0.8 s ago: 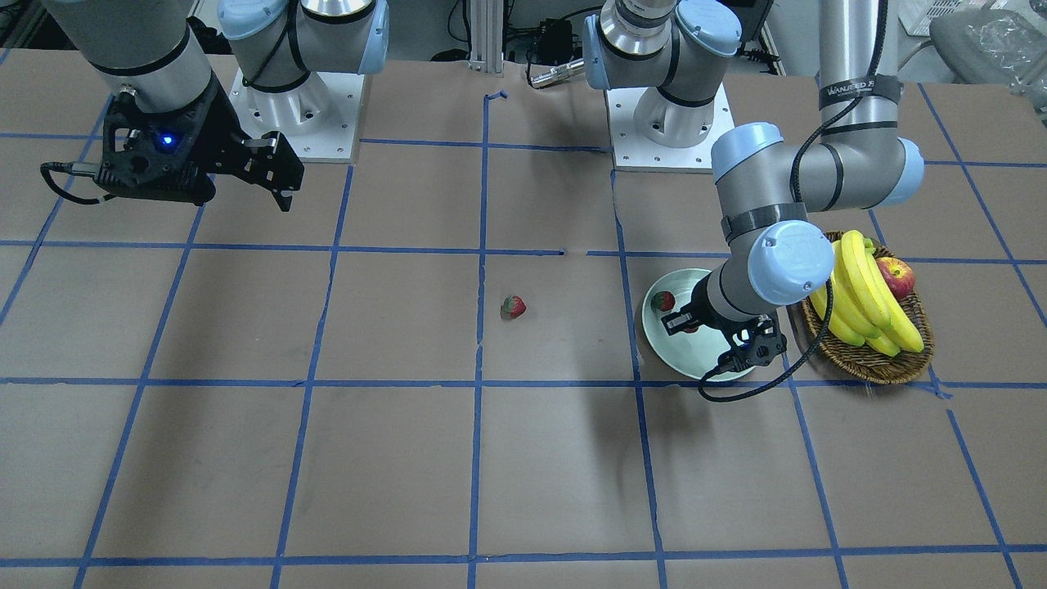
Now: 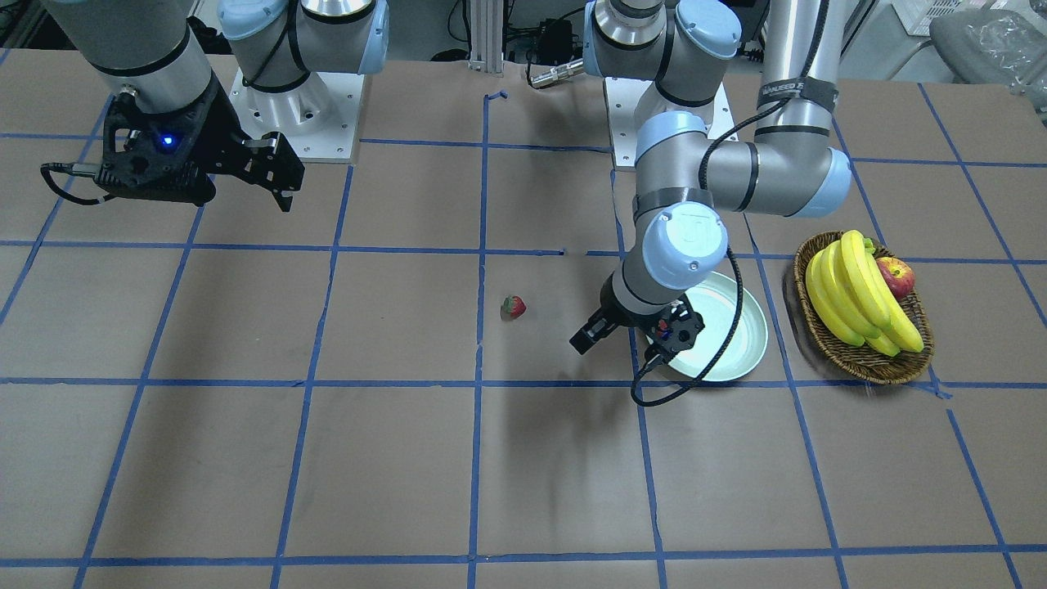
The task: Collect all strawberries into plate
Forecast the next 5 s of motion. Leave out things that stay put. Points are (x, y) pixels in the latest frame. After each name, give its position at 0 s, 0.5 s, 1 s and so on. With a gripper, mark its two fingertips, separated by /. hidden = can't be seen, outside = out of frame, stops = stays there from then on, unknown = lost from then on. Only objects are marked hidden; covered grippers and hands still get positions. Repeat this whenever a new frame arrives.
robot's left gripper: (621, 306)/(582, 342) (545, 290)/(511, 330) (535, 284)/(500, 322) (534, 289)/(500, 326) (525, 300)/(507, 319) (537, 314)/(524, 327) (638, 327)/(623, 339) (704, 314)/(686, 325) (719, 306)/(681, 329) (715, 287)/(656, 312) (695, 239)/(619, 245)

